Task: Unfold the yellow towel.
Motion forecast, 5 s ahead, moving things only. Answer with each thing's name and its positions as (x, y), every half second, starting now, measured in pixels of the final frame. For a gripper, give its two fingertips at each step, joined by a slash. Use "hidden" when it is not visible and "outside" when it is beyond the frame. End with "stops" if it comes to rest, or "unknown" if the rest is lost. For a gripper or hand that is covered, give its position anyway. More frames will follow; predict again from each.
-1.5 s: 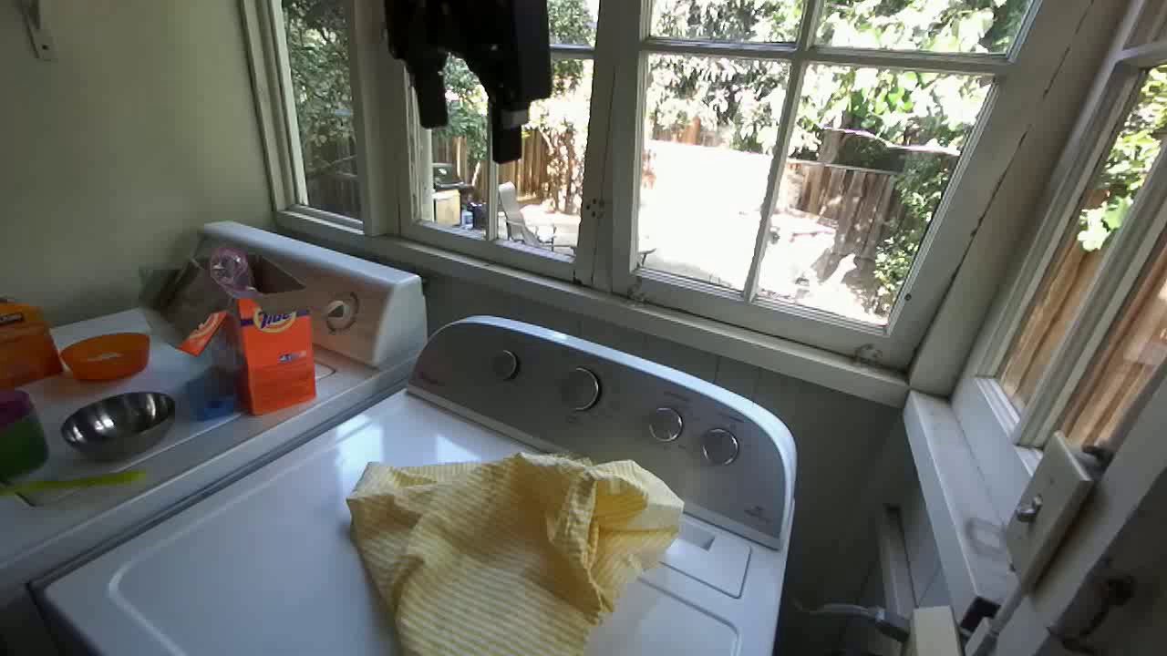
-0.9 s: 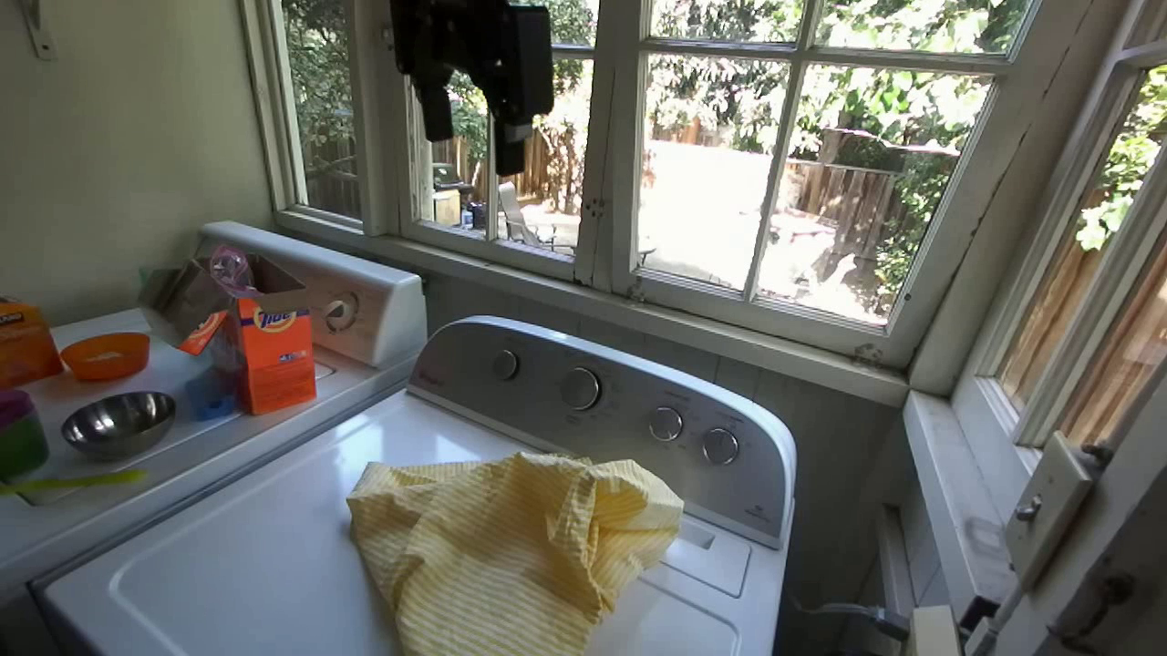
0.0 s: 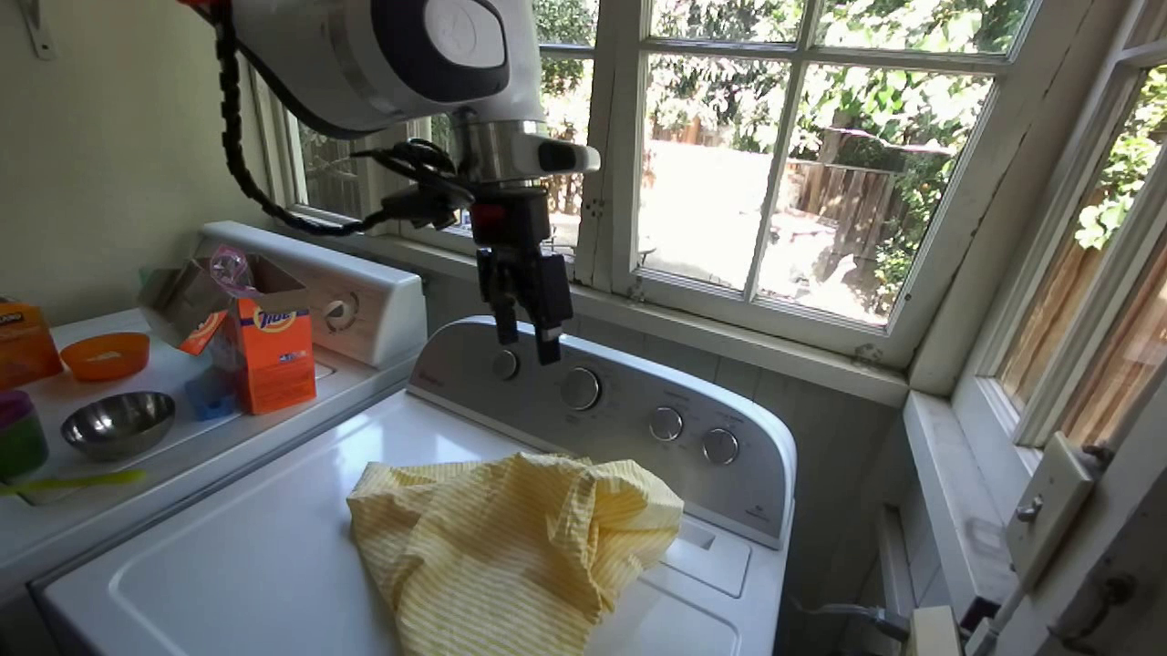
gripper: (552, 363)/(512, 346) (535, 371)/(496, 352) (472, 385)/(426, 371) (463, 389)/(417, 376) (461, 410)/(419, 394) (465, 437)/(438, 421) (476, 462)/(466, 448) (477, 467)/(470, 453) (467, 471)/(465, 458) (463, 476)/(467, 463) (468, 482)/(473, 474)

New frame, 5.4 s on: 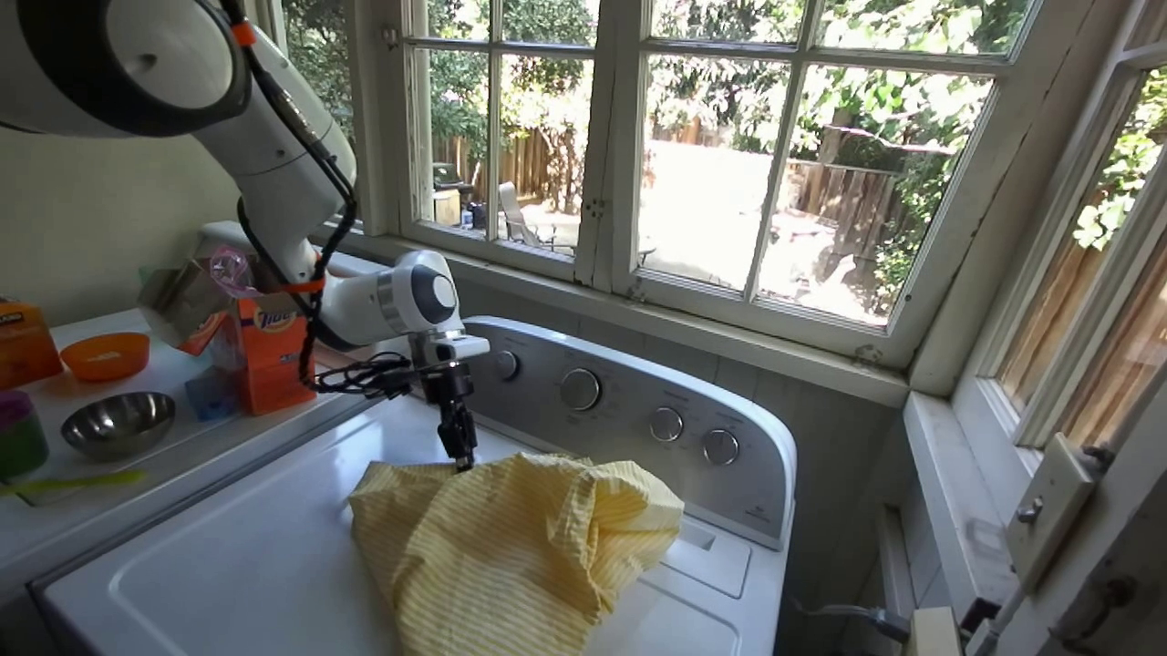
yellow striped towel: (509, 550) (516, 538) (527, 514) (521, 484) (541, 424) (563, 405) (564, 439) (574, 432) (598, 414) (604, 394) (631, 340)
gripper: (470, 478)/(471, 476) (486, 459)/(486, 458) (524, 421)/(523, 419) (520, 387)/(518, 384) (562, 320)/(559, 318) (602, 281)/(599, 279) (604, 297)/(600, 295) (616, 269)/(612, 268) (618, 225)/(614, 223) (631, 172)/(626, 171) (670, 43)/(664, 42)

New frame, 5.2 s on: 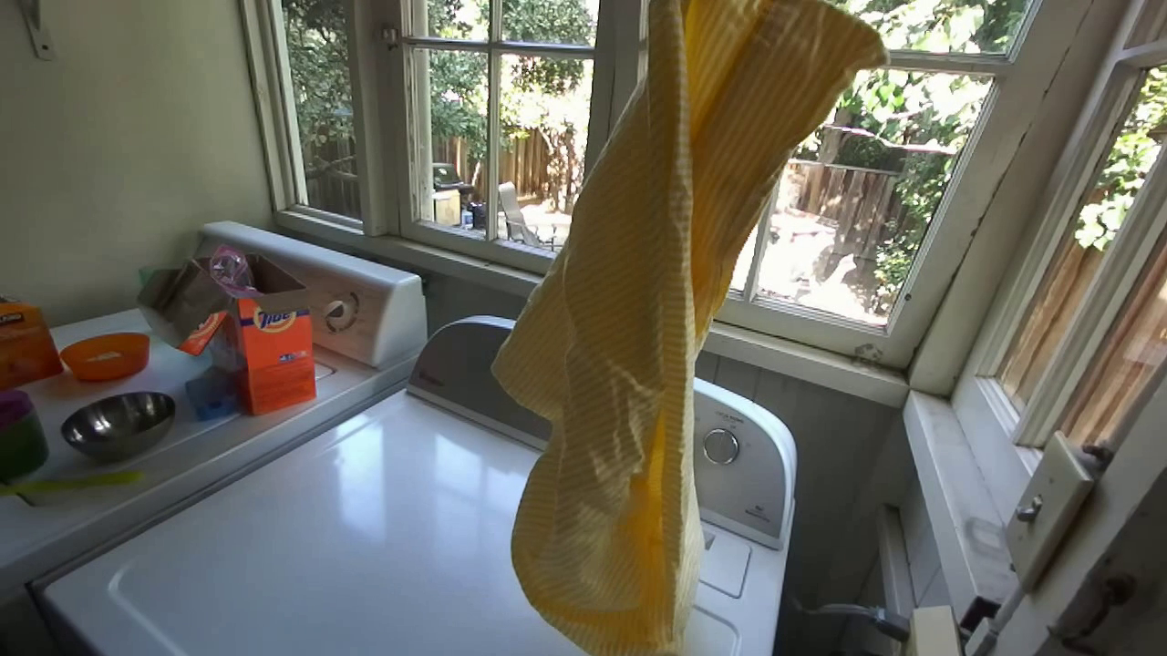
yellow striped towel: (642, 319) (603, 378) (543, 448) (524, 452) (504, 457) (480, 466) (440, 484) (386, 511) (361, 523) stops
gripper: outside (612, 66)/(607, 64) (541, 174)/(537, 171) (508, 172)/(504, 170) (415, 179)/(410, 176) (385, 194)/(380, 191) (263, 202)/(258, 198) (246, 238)/(223, 217) (392, 260)/(328, 220) (466, 330)/(392, 303) (480, 341)/(408, 313)

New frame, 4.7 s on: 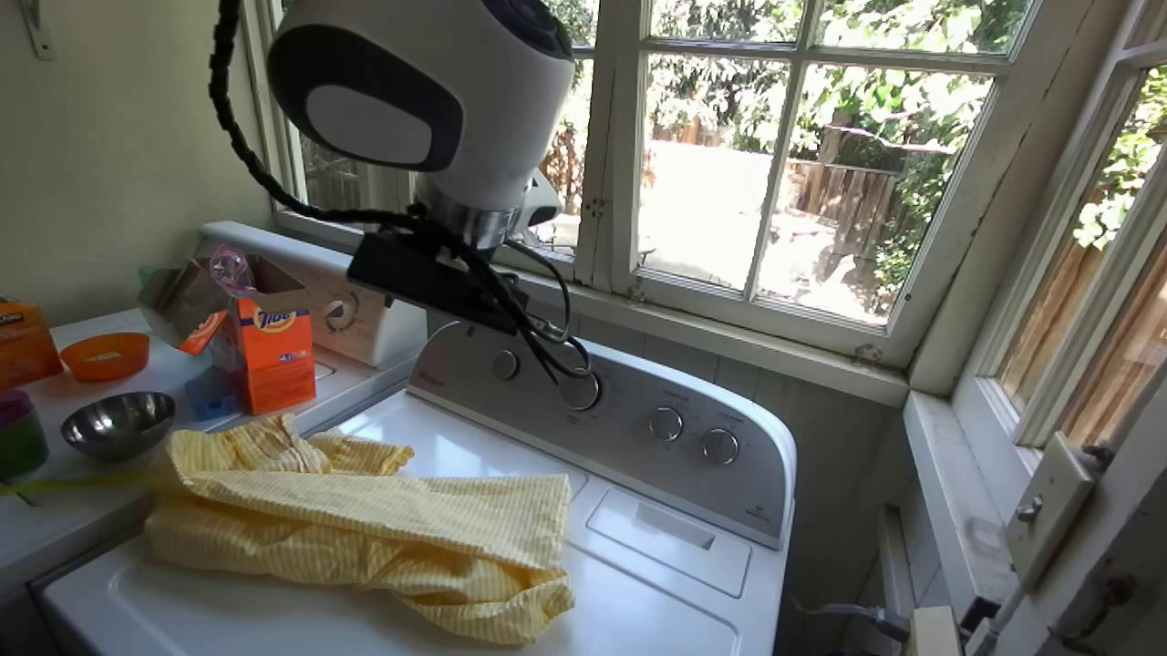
gripper: (467, 332)/(392, 306) (512, 358)/(445, 332) (569, 415)/(508, 389) (573, 455)/(516, 424) (577, 545)/(532, 495) (574, 556)/(533, 504) (516, 558)/(496, 501) (483, 551)/(494, 489) (517, 556)/(536, 491) (521, 576)/(532, 509) (512, 567)/(516, 530)

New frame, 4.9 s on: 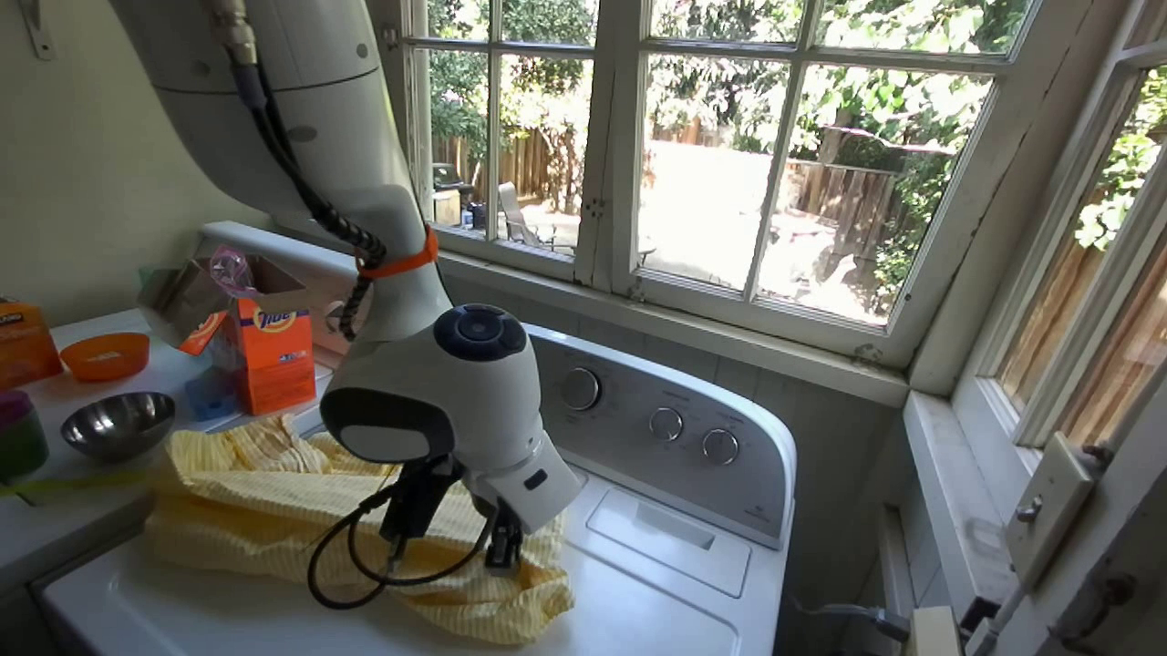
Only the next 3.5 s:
yellow striped towel: (361, 523) (366, 524) (385, 529) (406, 523) (419, 558) (411, 568) (405, 571) (400, 573)
gripper: (511, 568)/(517, 526) (525, 553)/(525, 551) (555, 539)/(555, 538) (580, 491)/(580, 490) (575, 564)/(575, 563) (554, 633)/(554, 631) outside (577, 581)/(564, 527)

